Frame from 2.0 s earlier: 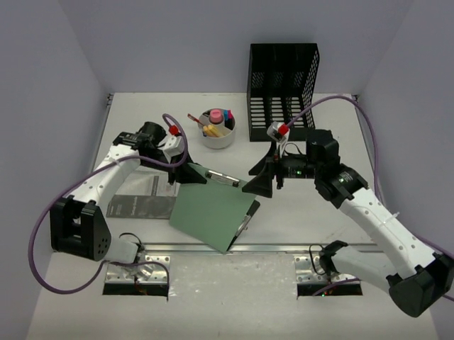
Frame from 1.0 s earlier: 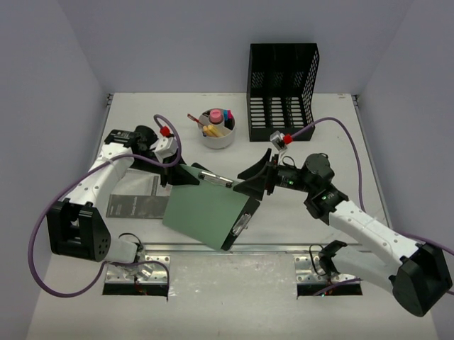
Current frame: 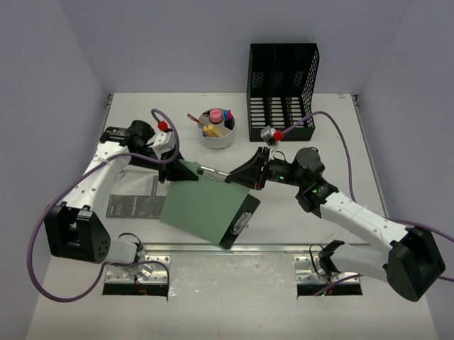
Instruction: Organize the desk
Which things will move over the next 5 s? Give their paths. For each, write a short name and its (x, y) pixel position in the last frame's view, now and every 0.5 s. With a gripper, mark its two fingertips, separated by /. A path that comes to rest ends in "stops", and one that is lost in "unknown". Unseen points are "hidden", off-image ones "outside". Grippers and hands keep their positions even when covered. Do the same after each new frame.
green clipboard: (205, 201) (213, 203) (227, 160) (264, 123) (284, 111) (305, 99) (312, 84) (309, 76) (308, 71) (311, 75) (311, 82)
robot's left gripper: (199, 177)/(199, 177) (197, 160)/(192, 186) (159, 125)/(165, 154) (126, 96)/(147, 112) (102, 85)/(133, 96) (107, 88)/(139, 96) (112, 92)/(144, 101) (116, 92)/(147, 101) (123, 95)/(153, 105) (127, 98)/(157, 108) (157, 114)/(183, 127)
robot's right gripper: (228, 176)/(228, 176) (231, 176)/(231, 175) (246, 146)/(246, 146) (272, 116)/(272, 116) (314, 71)/(314, 71) (333, 66)/(333, 66) (325, 55)/(325, 55) (320, 50)/(320, 50) (320, 44)/(320, 44) (325, 49)/(326, 49) (316, 51)/(329, 53)

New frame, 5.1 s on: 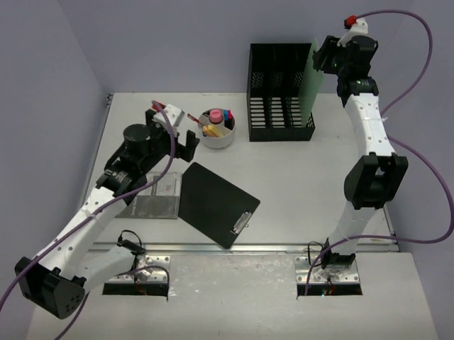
green clipboard: (311, 83) (306, 83) (299, 85) stops
black clipboard: (219, 205) (219, 205) (219, 205) (219, 205) (219, 205) (219, 205) (221, 200) (230, 171) (223, 148) (230, 139) (237, 136)
robot's left gripper: (174, 125)/(198, 140) (217, 194)/(227, 206) (243, 220)/(250, 229) (243, 220)/(252, 230) (235, 214)/(245, 223) (242, 219)/(245, 222) (244, 212)/(248, 214) (260, 171)/(263, 172) (250, 138)/(253, 138) (253, 125)/(257, 124) (254, 120)/(257, 119)
robot's right gripper: (316, 54)/(329, 55) (328, 91)/(347, 93) (328, 116)/(347, 119) (327, 118)/(346, 120) (327, 119)/(346, 122) (326, 119)/(345, 122) (320, 122)/(336, 124) (314, 126)/(328, 128) (293, 133)/(306, 134) (266, 137)/(279, 138) (256, 132)/(267, 132)

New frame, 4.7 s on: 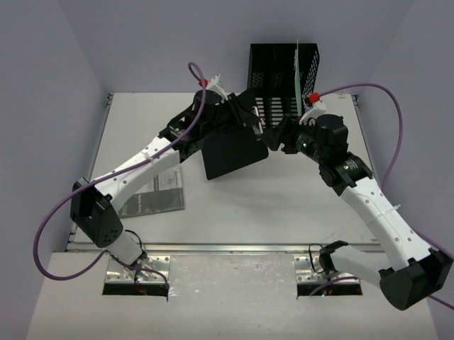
black clipboard: (232, 135) (239, 136) (247, 136) (257, 134) (289, 113) (300, 97) (303, 76) (292, 76) (288, 81) (284, 84) (277, 85)
robot's left gripper: (253, 120)/(257, 119) (254, 120)/(257, 119) (235, 113)/(255, 108) (196, 92)/(223, 96) (186, 100)/(215, 108) (185, 109)/(213, 117) (183, 112)/(211, 120) (183, 115)/(211, 123) (180, 120)/(207, 128) (180, 125)/(207, 133) (172, 128)/(200, 132)
robot's right gripper: (262, 135)/(275, 136) (257, 132)/(261, 132) (261, 138)/(261, 138) (283, 134)/(284, 134) (309, 115)/(309, 115) (306, 95)/(306, 94) (310, 71)/(310, 71) (298, 62)/(299, 62) (295, 67)/(295, 67) (295, 75)/(295, 75) (282, 69)/(302, 69)

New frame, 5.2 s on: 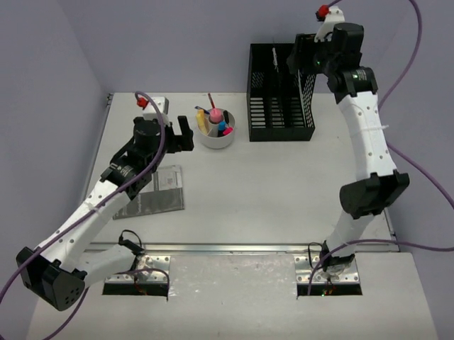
plastic-wrapped grey setup guide: (148, 192) (148, 192) (148, 192) (148, 193) (150, 193) (162, 186) (174, 190) (174, 186) (173, 180) (167, 175) (167, 176)
robot's left gripper: (162, 131)/(189, 133) (115, 163)/(137, 163) (135, 158)/(148, 169) (150, 169)/(155, 180) (153, 171)/(153, 171) (161, 161)/(161, 161) (164, 169)/(164, 169) (163, 168)/(163, 168) (159, 158)/(159, 158) stops
robot's right gripper: (289, 59)/(311, 57) (282, 120)/(298, 114) (264, 157)/(275, 150) (260, 163)/(270, 157) (251, 162)/(261, 154) (233, 173)/(240, 153) (211, 209)/(208, 187) (191, 209)/(189, 197) (154, 186)/(164, 171) (164, 210)/(175, 196) (175, 202)/(175, 202)

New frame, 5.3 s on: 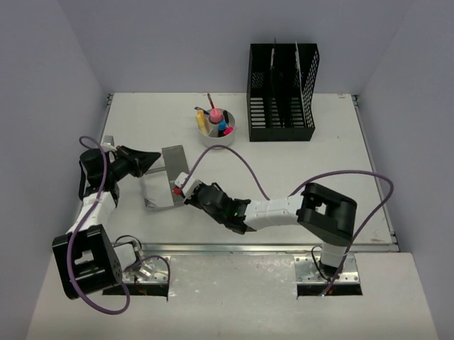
plastic-wrapped grey setup guide: (167, 178) (167, 178) (167, 178) (168, 177) (168, 175) (170, 173) (185, 177) (202, 187) (203, 189) (211, 190) (237, 119)
robot's left gripper: (160, 155)/(160, 155) (147, 148)/(154, 145) (158, 182)/(165, 203) (162, 196)/(161, 218) (168, 194)/(167, 204) (169, 196)/(169, 196) (182, 185)/(182, 186) (190, 184)/(190, 185) (193, 183)/(193, 183) (185, 149)/(195, 175) (148, 103)/(173, 112)
robot's right gripper: (189, 188)/(191, 185) (196, 206)/(204, 191) (228, 184)/(242, 173) (235, 183)/(250, 174) (237, 182)/(252, 173) (236, 184)/(251, 172) (233, 187)/(240, 165) (233, 197)/(229, 171) (212, 193)/(209, 175) (213, 182)/(213, 181) (245, 115)/(246, 114)

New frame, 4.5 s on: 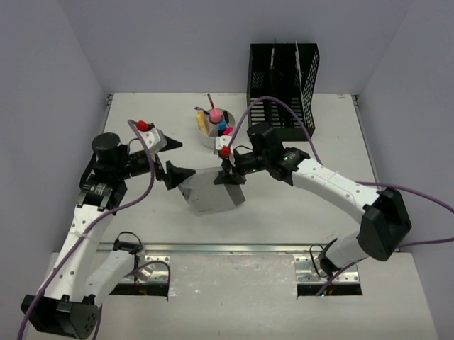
plastic-wrapped grey setup guide: (212, 190) (239, 113) (255, 47) (258, 25) (270, 30) (277, 37) (274, 49) (272, 74) (265, 87) (261, 92) (259, 93)
robot's left gripper: (183, 145)/(194, 171) (148, 105)/(174, 113) (152, 118)/(176, 123) (153, 122)/(177, 127) (153, 123)/(177, 128) (155, 128)/(178, 133) (155, 130)/(178, 134) stops
robot's right gripper: (214, 181)/(214, 180) (248, 106)/(249, 106) (265, 17)/(266, 17) (260, 17)/(261, 17) (274, 18)/(276, 18) (277, 32)/(278, 32) (275, 43)/(276, 43) (274, 77)/(275, 77) (268, 83)/(269, 83) (255, 78)/(269, 78) (268, 70)/(298, 58)

